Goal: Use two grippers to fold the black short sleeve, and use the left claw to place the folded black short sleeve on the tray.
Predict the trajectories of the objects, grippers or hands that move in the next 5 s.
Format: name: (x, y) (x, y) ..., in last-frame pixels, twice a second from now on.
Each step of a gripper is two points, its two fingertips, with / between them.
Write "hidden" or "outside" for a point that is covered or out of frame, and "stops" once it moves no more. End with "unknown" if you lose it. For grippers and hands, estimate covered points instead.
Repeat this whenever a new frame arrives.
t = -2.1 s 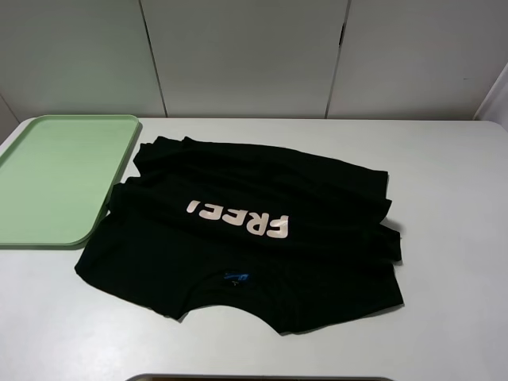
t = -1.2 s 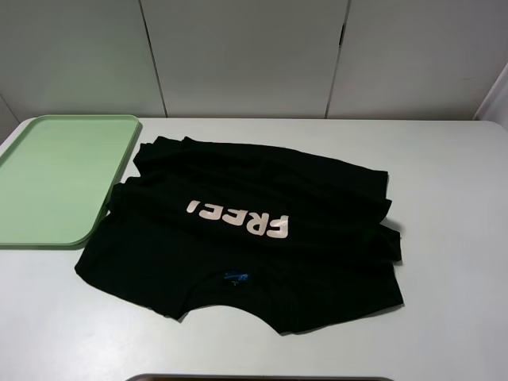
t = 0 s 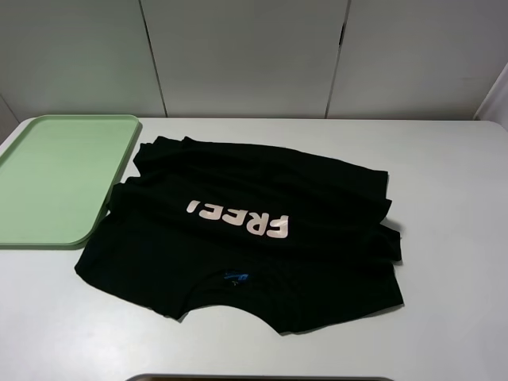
left gripper: outside (13, 248)/(0, 349) (5, 183)/(12, 331) (45, 169)/(63, 316) (89, 170)/(108, 282) (106, 163)/(120, 253) (116, 162)/(124, 240) (126, 163)/(128, 231) (135, 168)/(132, 226) (138, 176)/(133, 223) (141, 188)/(137, 220)
right gripper: outside (392, 196)/(401, 209) (357, 228)/(362, 240) (346, 232)/(346, 255) (347, 226)/(338, 265) (349, 208)/(333, 263) (340, 201)/(330, 262) (329, 200)/(326, 262) (327, 203)/(324, 260) stops

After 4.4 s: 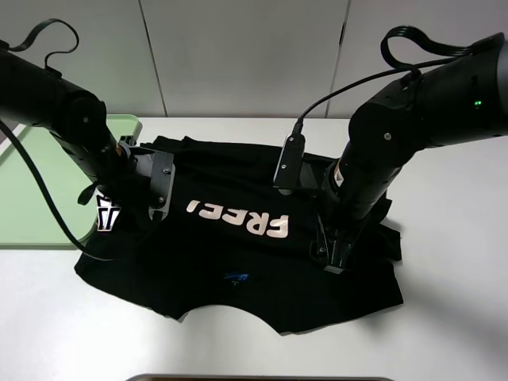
black short-sleeve shirt: (241, 230) (241, 229) (241, 228) (241, 228) (241, 227) (241, 227) (241, 227) (242, 225) (248, 213) (259, 181) (254, 143)
left gripper: (137, 174)/(133, 224) (140, 186)/(137, 220) (144, 198)/(141, 217) (145, 206)/(143, 214) (145, 207)/(144, 213) (145, 207)/(144, 213) (145, 207)/(144, 213) (143, 201)/(141, 206) (130, 171)/(128, 177) (108, 130)/(107, 136) (81, 92)/(79, 99)
right gripper: (327, 204)/(324, 257) (326, 206)/(323, 257) (326, 208)/(323, 257) (329, 214)/(326, 254) (338, 225)/(336, 249) (343, 237)/(341, 257) (342, 246)/(341, 253) (344, 242)/(344, 249) (356, 220)/(356, 226) (371, 182)/(370, 189) (382, 122)/(382, 129)

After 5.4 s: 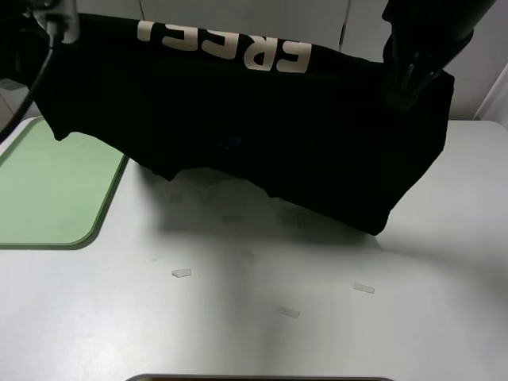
black short-sleeve shirt: (246, 115) (244, 93) (256, 79) (270, 85) (285, 90) (283, 90) (278, 101) (273, 113) (271, 134) (277, 141) (281, 121)
left gripper: (50, 56)/(48, 62) (30, 24)/(29, 30) outside outside outside outside outside outside outside (100, 65)/(98, 71) (142, 64)/(141, 70)
right gripper: (389, 77)/(389, 83) (405, 48)/(405, 54) outside outside outside outside outside outside outside (451, 22)/(452, 29) (412, 36)/(413, 42)

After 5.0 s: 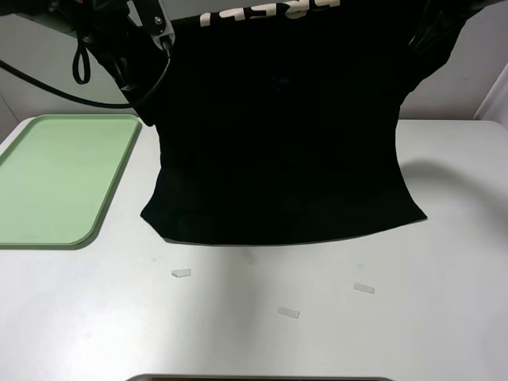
black short-sleeve shirt: (281, 119) (285, 134) (288, 149) (285, 165) (256, 188) (245, 197) stops
left gripper: (146, 64)/(144, 70) (157, 84)/(156, 91) (169, 105)/(167, 111) (174, 129)/(171, 135) (152, 163)/(147, 173) (144, 170)/(135, 187) (124, 139)/(121, 161) (93, 96)/(99, 121) outside outside outside
right gripper: (408, 37)/(410, 43) (403, 59)/(405, 64) (398, 80)/(400, 85) (398, 109)/(401, 114) (416, 168)/(422, 175) (419, 172)/(426, 180) (403, 158)/(427, 155) (383, 155)/(435, 135) (376, 156)/(432, 137) (370, 157)/(429, 142) (365, 156)/(426, 145)

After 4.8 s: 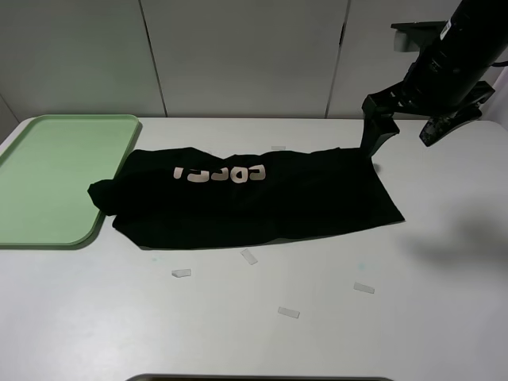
black short-sleeve shirt: (245, 197) (245, 197) (245, 197) (245, 197) (245, 197) (246, 197) (248, 197) (267, 195) (301, 191) (310, 190) (316, 189)
right gripper: (366, 157)/(426, 145) (364, 154)/(425, 144) (357, 154)/(416, 146) (346, 156)/(401, 151) (337, 171)/(390, 171) (346, 184)/(374, 188) (354, 187)/(363, 189) (372, 183)/(379, 185) (404, 179)/(411, 181) (411, 178)/(434, 182) (422, 173)/(455, 178)

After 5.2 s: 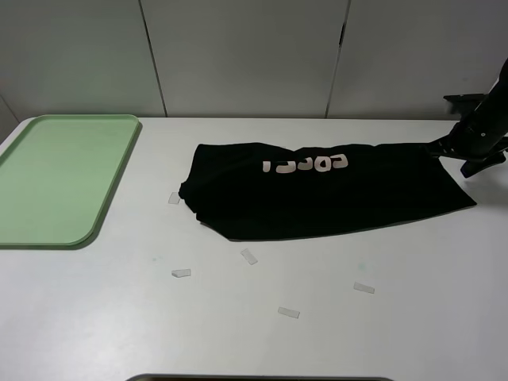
black short-sleeve shirt: (319, 189) (321, 189) (321, 189) (321, 189) (321, 189) (323, 189) (322, 189) (359, 187) (389, 181) (395, 183) (386, 188)
right gripper: (429, 170)/(464, 176) (429, 160)/(469, 166) (428, 151)/(475, 145) (422, 165)/(458, 169) (421, 169)/(448, 176) (428, 169)/(437, 173) (426, 166)/(433, 169) (467, 159)/(472, 162) (500, 137)/(504, 140) (491, 138)/(493, 141) (456, 153)/(462, 155)

